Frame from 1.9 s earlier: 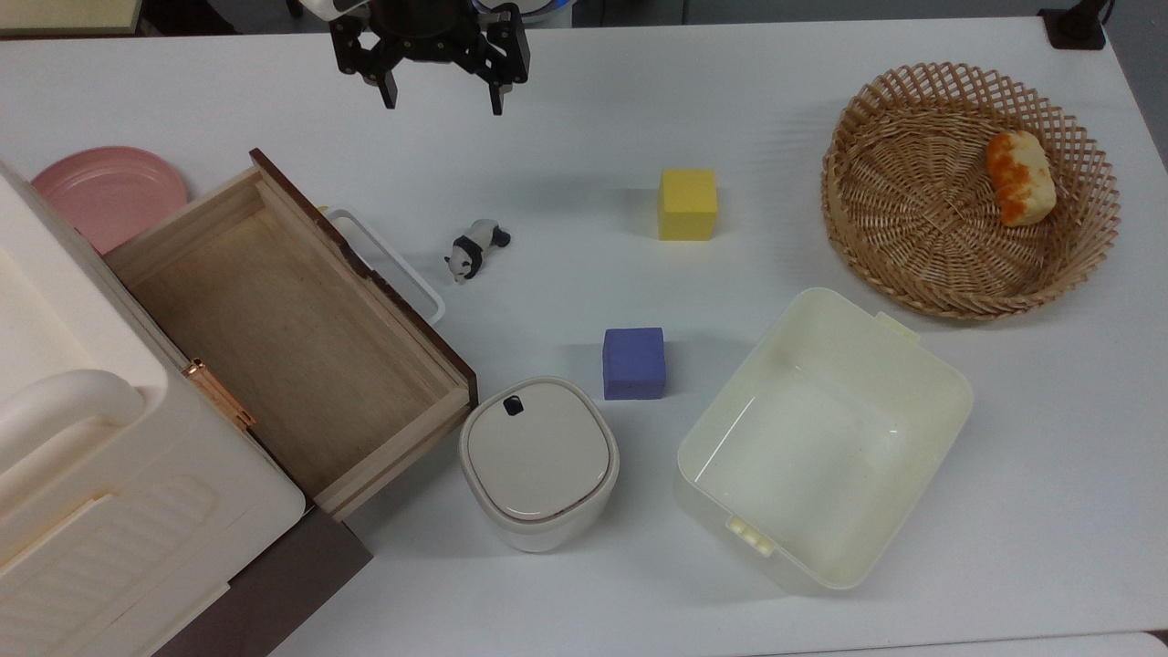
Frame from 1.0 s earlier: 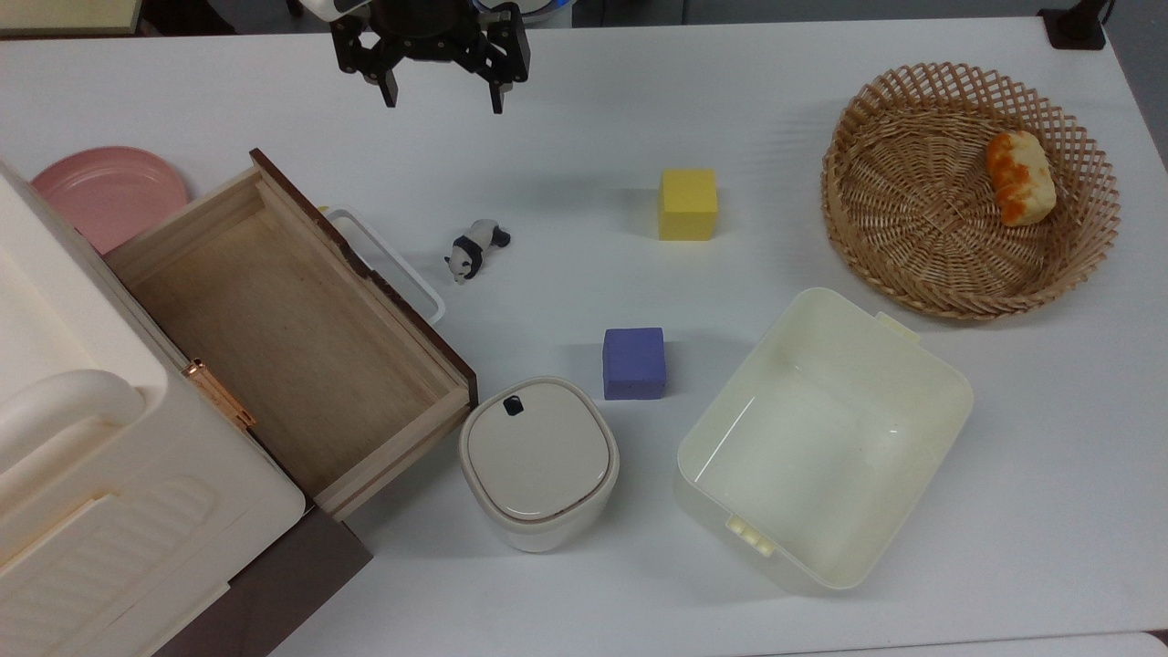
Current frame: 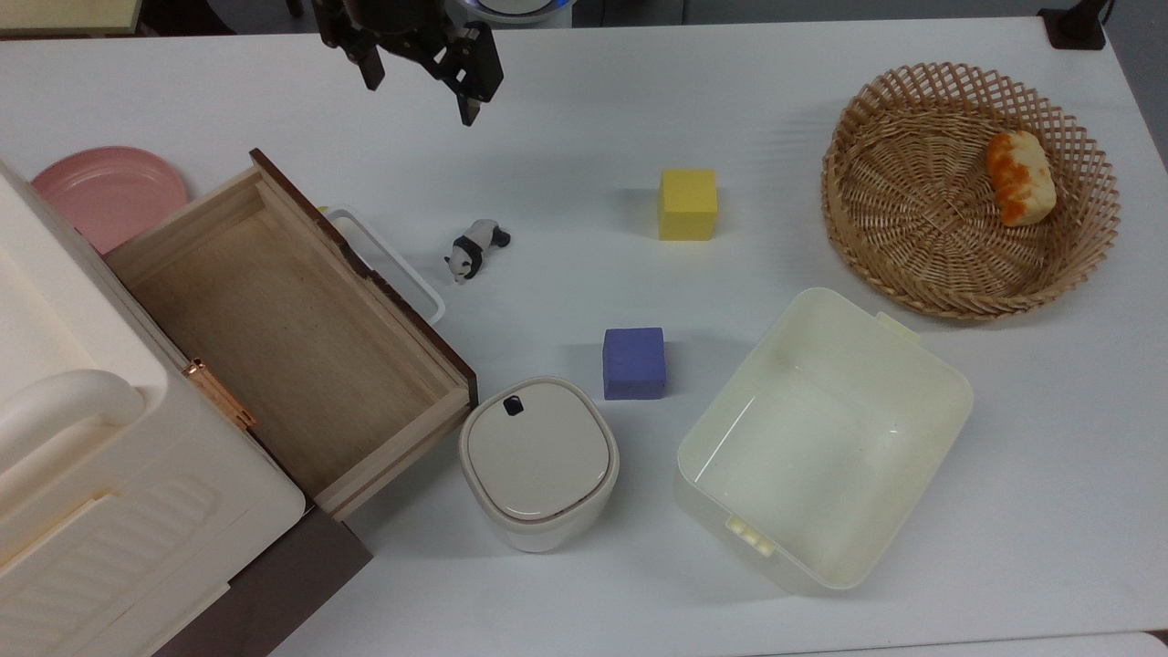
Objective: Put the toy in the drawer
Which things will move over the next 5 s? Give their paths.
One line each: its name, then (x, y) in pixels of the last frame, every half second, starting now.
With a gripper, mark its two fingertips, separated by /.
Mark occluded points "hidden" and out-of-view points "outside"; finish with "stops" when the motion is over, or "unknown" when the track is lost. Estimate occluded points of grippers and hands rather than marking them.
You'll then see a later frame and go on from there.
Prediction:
panda toy: (476, 248) (476, 248) (476, 248) (476, 248) (476, 248) (476, 248) (478, 248) (461, 229) (405, 134) (409, 124) (376, 148)
gripper: (380, 87)/(467, 117) (398, 104)/(477, 141) (414, 189)/(486, 219) (390, 209)/(458, 237) (412, 215)/(481, 239) (439, 243)/(503, 269) (461, 258)/(490, 269) (441, 240)/(472, 251) (382, 143)/(418, 154) (385, 135)/(423, 146) (371, 143)/(408, 156)

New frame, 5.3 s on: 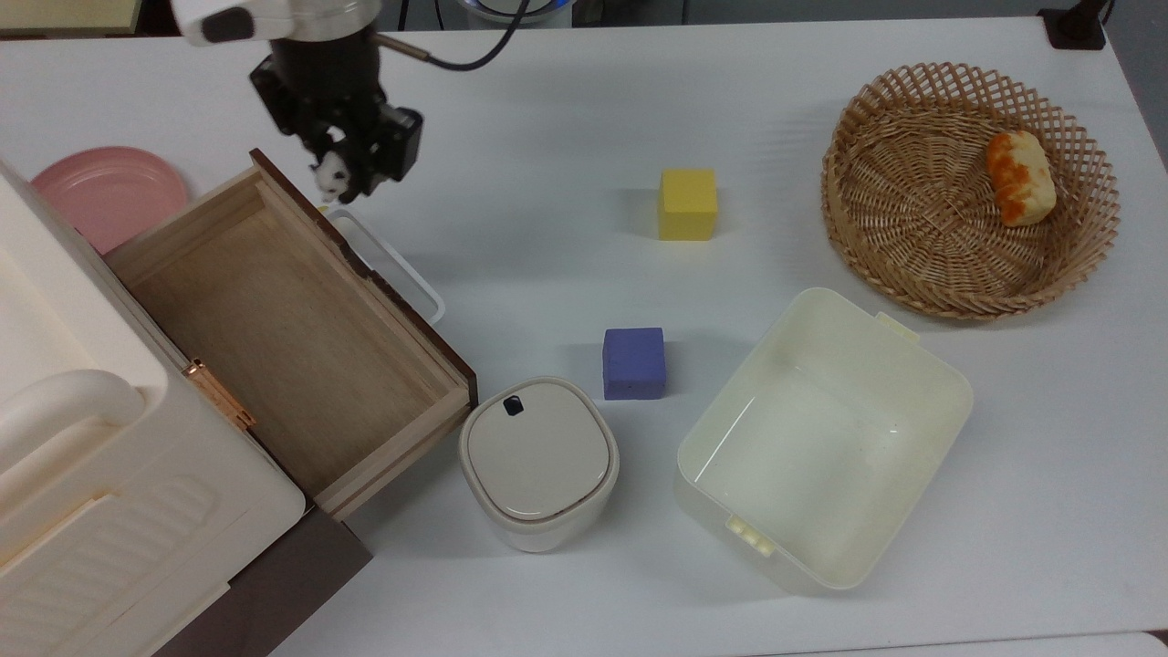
panda toy: (356, 162) (283, 214) (274, 263) (303, 309) (310, 324) stops
gripper: (331, 179)/(368, 194) (263, 230)/(297, 249) (257, 277)/(288, 298) (292, 327)/(321, 348) (282, 320)/(334, 357) (251, 300)/(319, 350) (220, 240)/(292, 292) (327, 187)/(414, 223) (435, 118)/(528, 134) (479, 122)/(571, 131) (478, 113)/(569, 121)

